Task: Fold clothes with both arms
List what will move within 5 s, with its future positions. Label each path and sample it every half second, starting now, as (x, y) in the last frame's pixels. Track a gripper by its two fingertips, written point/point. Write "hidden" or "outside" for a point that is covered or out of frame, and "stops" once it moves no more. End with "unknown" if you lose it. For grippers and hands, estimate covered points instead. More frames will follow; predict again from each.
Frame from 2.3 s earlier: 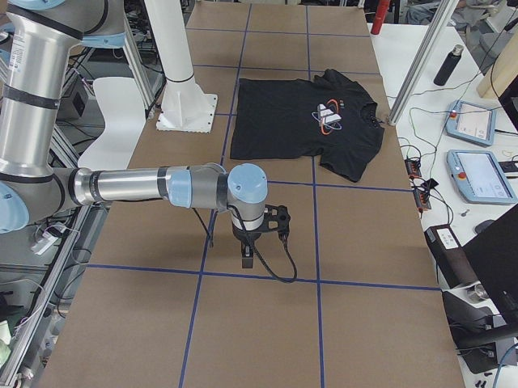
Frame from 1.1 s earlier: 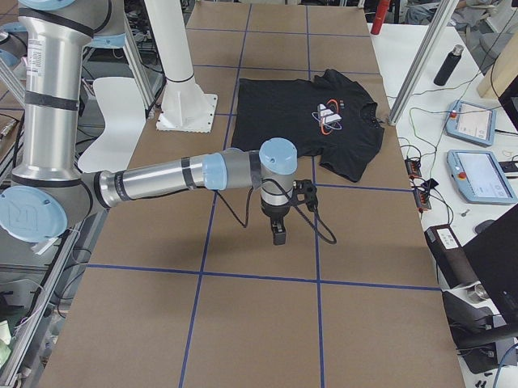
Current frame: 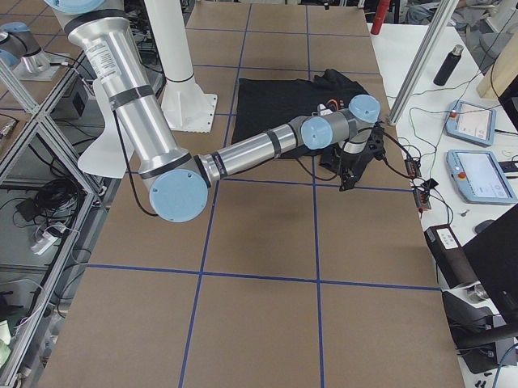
robot's left gripper: (330, 4)/(326, 11) (326, 24)/(321, 30) stops
robot's right gripper: (333, 171)/(341, 191) (342, 170)/(347, 189) (352, 165)/(357, 183) (354, 170)/(358, 186) (352, 174)/(355, 184) (354, 177)/(355, 182) (359, 174)/(359, 174) (359, 154)/(359, 154) (348, 129)/(348, 129) (344, 121)/(344, 121) (345, 119)/(345, 119)

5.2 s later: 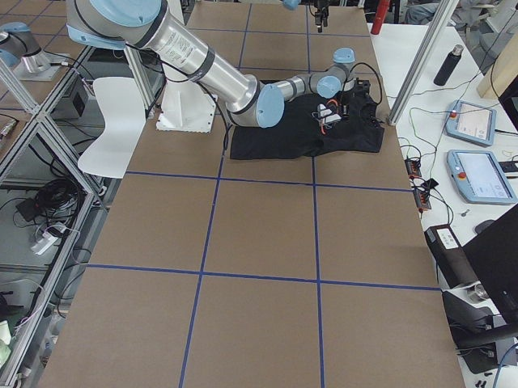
robot's left gripper: (325, 28)/(319, 33) (325, 29)/(320, 34) (327, 41)/(325, 48) (327, 55)/(328, 62) (330, 62)/(332, 68) (332, 66)/(334, 70) (332, 69)/(333, 73) stops
robot's right gripper: (345, 119)/(345, 119) (345, 118)/(345, 121) (349, 111)/(349, 123) (347, 119)/(350, 133) (344, 146)/(351, 162) (344, 151)/(351, 167) stops

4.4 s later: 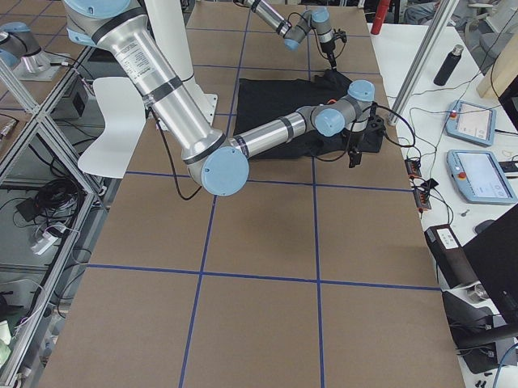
robot's left gripper: (333, 69)/(334, 72) (333, 71)/(333, 72) (334, 71)/(334, 71) (338, 70)/(338, 70) (344, 77)/(344, 77) (341, 93)/(341, 93) (342, 94)/(342, 95) (331, 83)/(335, 88) (307, 70)/(307, 74) (282, 72)/(281, 76) (260, 72)/(257, 77)
robot's right gripper: (344, 150)/(351, 167) (344, 150)/(351, 167) (344, 150)/(351, 167) (344, 149)/(351, 166) (344, 149)/(351, 165) (344, 149)/(351, 166) (344, 149)/(351, 166) (340, 141)/(345, 158) (306, 136)/(308, 152) (267, 138)/(266, 155) (239, 141)/(237, 157)

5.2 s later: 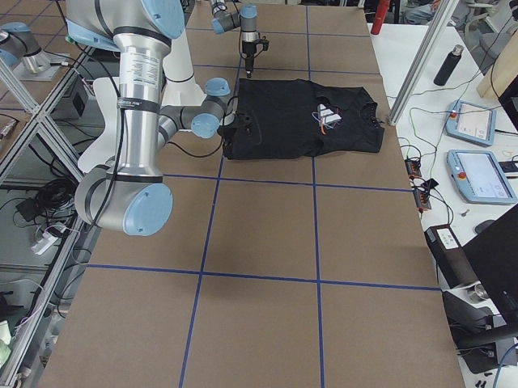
robot's left gripper: (252, 73)/(249, 79) (244, 76)/(242, 81) (243, 80)/(241, 83) stops
robot's right gripper: (233, 142)/(231, 158) (229, 144)/(228, 161) (229, 144)/(228, 161) (229, 144)/(228, 161) (229, 144)/(228, 161) (229, 145)/(228, 161) (228, 148)/(227, 164) (227, 149)/(226, 165) (230, 148)/(229, 163) (232, 152)/(231, 163) (232, 157)/(232, 160)

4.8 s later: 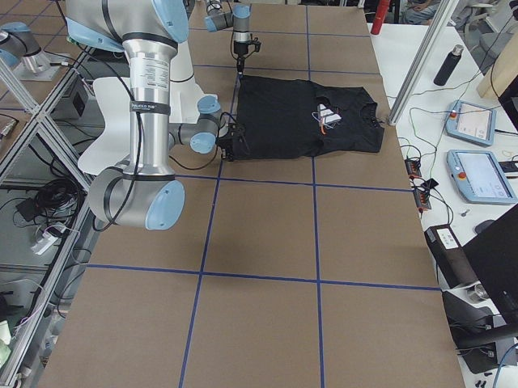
black printed T-shirt: (303, 119) (295, 116) (286, 114) (278, 112) (282, 115) (286, 118) (294, 118) (299, 119) (303, 119) (307, 119) (308, 119)
robot's left gripper: (241, 79)/(240, 80) (240, 79)/(240, 80) (235, 73)/(235, 73) (220, 55)/(220, 55) (230, 53)/(230, 53) (265, 59)/(265, 59) (290, 52)/(290, 52) (302, 56)/(302, 56) (313, 60)/(313, 60) (324, 63)/(324, 63) (331, 70)/(331, 70)
robot's right gripper: (232, 155)/(232, 161) (232, 157)/(232, 157) (222, 141)/(222, 141) (202, 122)/(202, 122) (201, 114)/(201, 115) (233, 121)/(233, 122) (257, 118)/(257, 118) (281, 118)/(281, 119) (313, 119)/(313, 120) (332, 120)/(332, 121) (342, 130)/(342, 130)

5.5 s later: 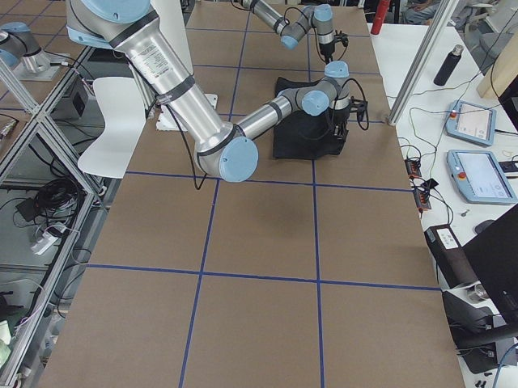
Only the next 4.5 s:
robot's left gripper: (330, 75)/(330, 75) (329, 77)/(329, 77) (328, 76)/(328, 76) (317, 63)/(315, 68) (306, 61)/(303, 66) (288, 74)/(286, 78) (281, 80)/(280, 84) (280, 83)/(279, 85) (279, 83)/(279, 83) (282, 79)/(282, 79)
robot's right gripper: (341, 141)/(341, 141) (337, 145)/(337, 145) (339, 141)/(337, 147) (337, 132)/(336, 148) (333, 131)/(331, 148) (330, 131)/(329, 148) (330, 132)/(329, 148) (330, 132)/(329, 148) (329, 131)/(328, 148) (327, 128)/(325, 145)

